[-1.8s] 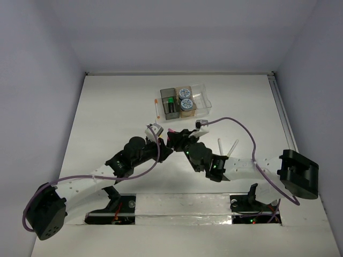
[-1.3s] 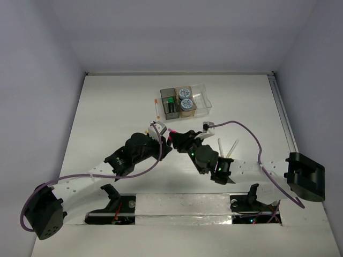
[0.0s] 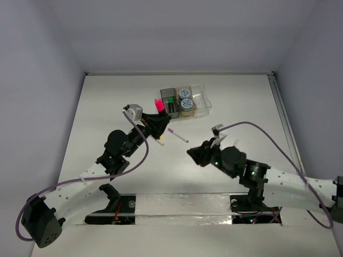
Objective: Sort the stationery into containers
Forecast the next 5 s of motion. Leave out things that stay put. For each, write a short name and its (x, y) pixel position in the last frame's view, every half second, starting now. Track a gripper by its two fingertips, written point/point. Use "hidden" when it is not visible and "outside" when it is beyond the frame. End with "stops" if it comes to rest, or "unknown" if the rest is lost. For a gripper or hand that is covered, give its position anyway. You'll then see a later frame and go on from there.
pink and black highlighter: (161, 110) (167, 125) (173, 140) (175, 143) (176, 144) (176, 145) (175, 145) (174, 147) (175, 148) stops
left gripper: (171, 116)/(169, 119) (176, 132)/(174, 135) (181, 147)/(179, 152) (182, 149)/(180, 154) (183, 150)/(181, 155) (182, 150)/(180, 155) (182, 150)/(180, 155) (181, 151)/(180, 157) (182, 153)/(181, 158) stops
right gripper: (188, 151)/(189, 154) (182, 140)/(183, 148) (176, 129)/(176, 143) (173, 130)/(173, 139) (171, 131)/(171, 136) (169, 132)/(170, 136) (168, 133)/(169, 137) (167, 134)/(167, 138) (165, 132)/(165, 135) (166, 129)/(166, 133) (167, 126)/(166, 130)

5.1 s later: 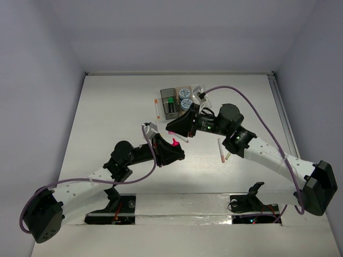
pink and black highlighter: (176, 148) (177, 148) (177, 147) (177, 147) (178, 149) (179, 151) (178, 153) (175, 157) (172, 161) (171, 164) (169, 164)
left gripper: (184, 153)/(183, 158) (184, 153)/(183, 157) (184, 152)/(183, 157) (185, 152)/(183, 157) (185, 155)/(183, 159) (184, 158)/(182, 162) (183, 160)/(180, 164) (180, 164)/(177, 167) (177, 166)/(175, 169) (175, 169)/(172, 171) (174, 168)/(172, 170)
right gripper: (167, 125)/(166, 129) (167, 128)/(167, 132) (168, 130)/(168, 135) (169, 134)/(169, 138) (173, 136)/(172, 141) (175, 138)/(174, 143) (176, 140)/(175, 144) (174, 143)/(173, 147) (169, 147)/(168, 151) (170, 150)/(169, 154) (168, 150)/(167, 153)

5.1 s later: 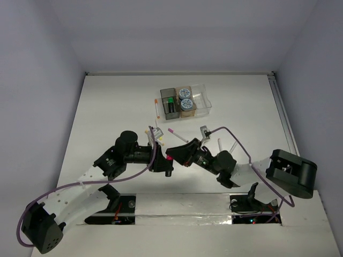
pink and black highlighter: (169, 163) (172, 148) (173, 139) (175, 144) (175, 145) (176, 146) (176, 146) (176, 147) (176, 145) stops
left gripper: (174, 168)/(171, 170) (179, 152)/(176, 155) (180, 142)/(177, 147) (181, 147)/(179, 151) (181, 148)/(179, 152) (182, 149)/(180, 152) (182, 150)/(180, 153) (182, 150)/(180, 154) (181, 148)/(181, 155) stops
right gripper: (167, 149)/(166, 153) (176, 144)/(172, 151) (183, 150)/(176, 158) (186, 133)/(180, 146) (177, 140)/(175, 147) (177, 138)/(175, 147) (177, 139)/(175, 146) (176, 140)/(174, 146) (176, 139)/(175, 145) stops

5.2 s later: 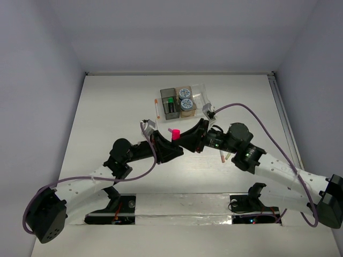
pink and black highlighter: (175, 142) (175, 142) (174, 141) (174, 143) (174, 144) (175, 144) (175, 145) (176, 148) (176, 152) (173, 159) (172, 162)
left gripper: (182, 148)/(183, 154) (182, 150)/(183, 154) (182, 149)/(182, 153) (182, 150)/(182, 154) (182, 151)/(182, 155) (182, 151)/(182, 156) (182, 152)/(182, 157) (182, 156)/(182, 161) (180, 160)/(181, 165) (178, 167)/(179, 172) (176, 171)/(177, 175)
right gripper: (174, 138)/(173, 142) (177, 136)/(174, 145) (183, 129)/(177, 143) (177, 126)/(172, 136) (171, 126)/(169, 132) (170, 127)/(169, 133) (171, 128)/(170, 133) (173, 132)/(172, 137) (174, 136)/(173, 141) (169, 143)/(167, 148) (170, 148)/(168, 153)

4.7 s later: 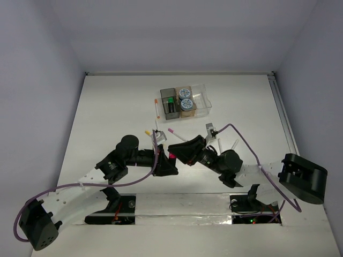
pink and black highlighter: (172, 161) (171, 163) (169, 165) (172, 159) (175, 147) (173, 131) (176, 118) (172, 98) (170, 99) (169, 100) hidden
left gripper: (177, 169)/(178, 173) (176, 172)/(176, 176) (174, 172)/(174, 176) (177, 165)/(176, 169) (181, 152)/(180, 156) (181, 134)/(182, 138) (183, 123)/(182, 126) (178, 101)/(176, 104) (176, 102)/(174, 105) (175, 99)/(174, 108) (168, 93)/(176, 105)
right gripper: (169, 146)/(168, 150) (170, 150)/(169, 154) (167, 152)/(165, 156) (173, 149)/(171, 154) (174, 151)/(170, 156) (181, 162)/(171, 169) (191, 164)/(179, 171) (197, 164)/(182, 175) (197, 165)/(182, 177) (198, 166)/(183, 179) (196, 168)/(186, 176)

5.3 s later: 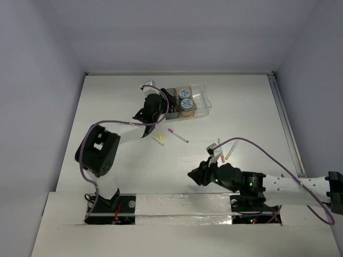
white pen with orange cap: hidden (157, 109) hidden hidden (157, 109) (157, 109) hidden hidden (178, 90) (208, 94) (203, 97)
left gripper: (163, 88)/(176, 103) (144, 110)/(139, 115) (138, 129)/(118, 132) (138, 133)/(116, 137) (138, 133)/(116, 137) (139, 133)/(117, 137) (140, 133)/(117, 137) (141, 133)/(119, 136) (146, 137)/(128, 134) (154, 136)/(140, 126) (156, 131)/(144, 119)
right gripper: (194, 170)/(188, 175) (171, 139)/(166, 143) (153, 118)/(149, 122) (154, 112)/(148, 115) (160, 111)/(152, 115) (160, 112)/(153, 115) (158, 112)/(153, 115) (157, 106)/(153, 108) (182, 98)/(179, 99) (210, 99)/(208, 101) (206, 101)/(204, 103)

